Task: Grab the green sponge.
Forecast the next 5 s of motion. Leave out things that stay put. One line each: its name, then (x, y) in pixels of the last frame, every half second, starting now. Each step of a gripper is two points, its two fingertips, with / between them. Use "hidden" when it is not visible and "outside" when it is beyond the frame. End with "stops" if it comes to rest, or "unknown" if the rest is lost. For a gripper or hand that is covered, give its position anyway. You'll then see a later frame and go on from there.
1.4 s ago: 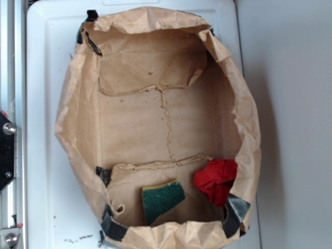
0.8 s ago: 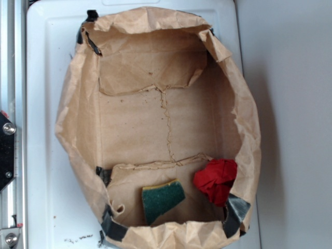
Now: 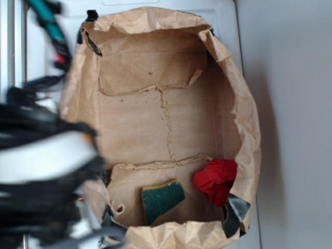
black robot gripper: (47, 148)/(52, 223) (118, 131)/(123, 204) (131, 118)/(135, 191) (126, 114)/(130, 187) (122, 115)/(127, 187) (125, 116)/(129, 187) (137, 122)/(142, 188) (148, 127)/(152, 188) (144, 138)/(149, 194) (141, 148)/(148, 200) (142, 155)/(150, 205)

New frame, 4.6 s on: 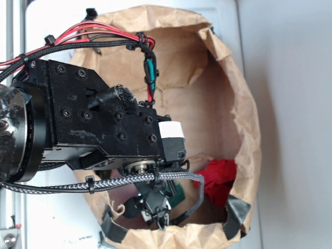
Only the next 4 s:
green and yellow sponge: (162, 200) (162, 200) (162, 201) (162, 201) (162, 202) (161, 201) (168, 189) (171, 169) (175, 149)
black robot gripper: (141, 149)/(147, 201) (144, 158)/(152, 207) (150, 170)/(160, 213) (154, 177)/(165, 215) (158, 184)/(170, 218) (158, 186)/(168, 214) (164, 175)/(176, 203) (166, 153)/(179, 182) (168, 131)/(183, 160)

